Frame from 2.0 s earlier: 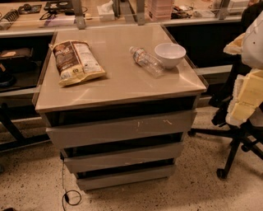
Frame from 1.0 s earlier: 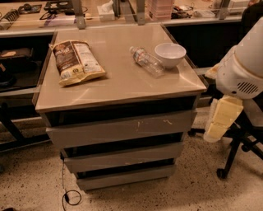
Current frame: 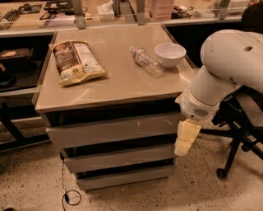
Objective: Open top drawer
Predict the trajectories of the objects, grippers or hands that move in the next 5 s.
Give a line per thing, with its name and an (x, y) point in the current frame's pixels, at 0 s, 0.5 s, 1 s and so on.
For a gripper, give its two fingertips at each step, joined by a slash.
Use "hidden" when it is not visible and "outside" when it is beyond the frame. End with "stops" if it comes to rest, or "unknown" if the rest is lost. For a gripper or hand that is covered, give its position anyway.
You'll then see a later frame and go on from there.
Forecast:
robot gripper with yellow fingers: (180, 153)/(176, 101) (175, 155)/(172, 104) (162, 161)/(162, 115) (159, 156)/(163, 112) (160, 152)/(165, 110) (161, 149)/(167, 109) (162, 149)/(168, 109) (161, 152)/(167, 112) (161, 148)/(166, 117) (162, 141)/(165, 123) (162, 134)/(164, 129)

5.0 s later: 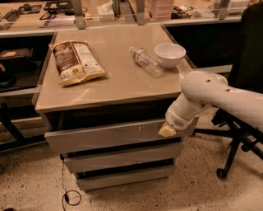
grey top drawer: (122, 128) (122, 129) (122, 131) (123, 133) (123, 135) (123, 138) (124, 142) (124, 144) (124, 146) (125, 149) (126, 151)
robot gripper with yellow fingers: (162, 134)/(164, 129) (163, 133)/(164, 129) (163, 134)/(164, 130) (163, 134)/(164, 130) (164, 136)/(165, 131) (166, 142)/(167, 137) (169, 147)/(170, 142) (171, 150)/(171, 145) (172, 153)/(172, 148) (174, 156)/(175, 151) (177, 159)/(177, 154)

